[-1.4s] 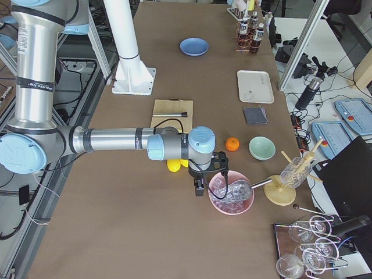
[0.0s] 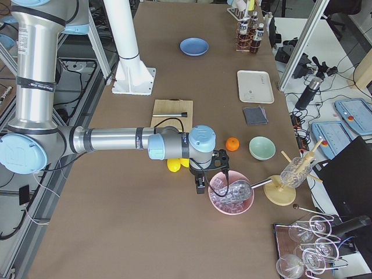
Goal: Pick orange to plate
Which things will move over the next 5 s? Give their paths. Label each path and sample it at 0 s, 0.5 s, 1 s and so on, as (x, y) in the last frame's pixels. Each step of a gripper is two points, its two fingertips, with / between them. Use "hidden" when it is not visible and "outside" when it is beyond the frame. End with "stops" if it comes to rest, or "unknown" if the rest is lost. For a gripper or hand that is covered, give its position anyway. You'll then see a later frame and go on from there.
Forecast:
blue plate: (194, 47) (194, 47) (194, 47) (194, 47) (194, 47) (194, 47) (194, 47) (194, 47) (193, 47) (201, 54) (202, 67)
robot's left gripper: outside outside outside outside/(206, 0) (202, 13)/(202, 16) (198, 28)/(198, 31) (195, 37)/(194, 39) (193, 40)/(193, 41) (193, 41)/(193, 41) (199, 46)/(199, 46) (202, 58)/(202, 59)
robot's right gripper: (196, 170)/(199, 190) (197, 166)/(200, 185) (206, 160)/(211, 179) (209, 148)/(213, 166) (208, 139)/(210, 155) (207, 138)/(208, 153) stops

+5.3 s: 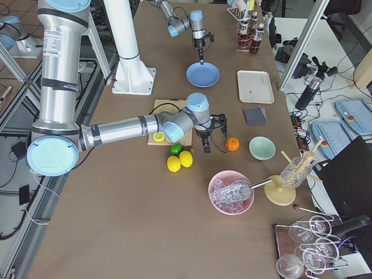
orange: (233, 144) (233, 144) (233, 144) (233, 144) (233, 144) (233, 144) (233, 144) (232, 143) (232, 136) (230, 123) (219, 101)
robot's left gripper: (202, 65)/(202, 66) (203, 69)/(203, 70) (210, 52)/(211, 56) (214, 22)/(213, 26) outside/(212, 3) outside/(211, 1) stops
robot's right gripper: (206, 136)/(208, 151) (207, 135)/(209, 150) (214, 132)/(216, 147) (220, 128)/(222, 141) (228, 129)/(230, 142) (233, 133)/(235, 146) (232, 133)/(234, 146) (232, 135)/(233, 147) (230, 135)/(232, 147) (231, 115)/(232, 124) (224, 81)/(222, 89)

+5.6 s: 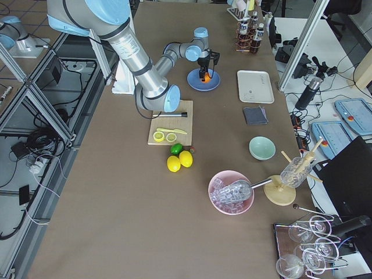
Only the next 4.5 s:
robot's left gripper: outside/(211, 0) outside/(210, 1) outside/(208, 1) outside/(205, 1) outside outside outside stops
robot's right gripper: (206, 74)/(203, 81) (203, 74)/(201, 81) (208, 69)/(206, 78) (224, 82)/(225, 92) (225, 128)/(231, 142) (204, 174)/(206, 194) (194, 186)/(193, 207) (195, 184)/(193, 204) (195, 181)/(194, 201) (195, 180)/(194, 200)

